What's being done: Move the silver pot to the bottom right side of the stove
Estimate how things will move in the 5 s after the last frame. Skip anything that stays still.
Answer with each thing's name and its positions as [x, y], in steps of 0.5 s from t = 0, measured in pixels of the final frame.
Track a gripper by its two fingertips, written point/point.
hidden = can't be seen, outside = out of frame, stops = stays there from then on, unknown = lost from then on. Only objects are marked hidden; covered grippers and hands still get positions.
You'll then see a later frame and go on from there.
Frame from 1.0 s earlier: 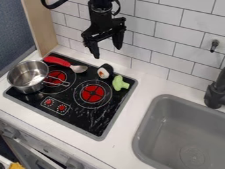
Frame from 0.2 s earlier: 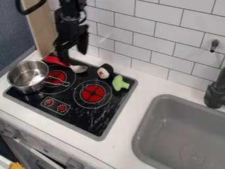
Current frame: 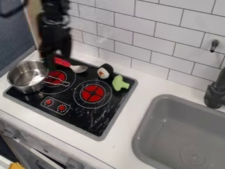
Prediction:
silver pot: [30, 77] [30, 77] [30, 77] [32, 77] [34, 76] [36, 75] [42, 70] [63, 76] [86, 99] [95, 116] [99, 119]
black robot gripper: [52, 71]/[66, 59] [32, 79]/[43, 66] [19, 93]/[29, 77] [23, 92]/[30, 81] [27, 91]/[31, 85] [29, 90]/[32, 86] [33, 86]/[36, 83] [51, 93]/[54, 89] [72, 117]/[76, 111] [81, 136]/[85, 127] [84, 142]/[91, 131]

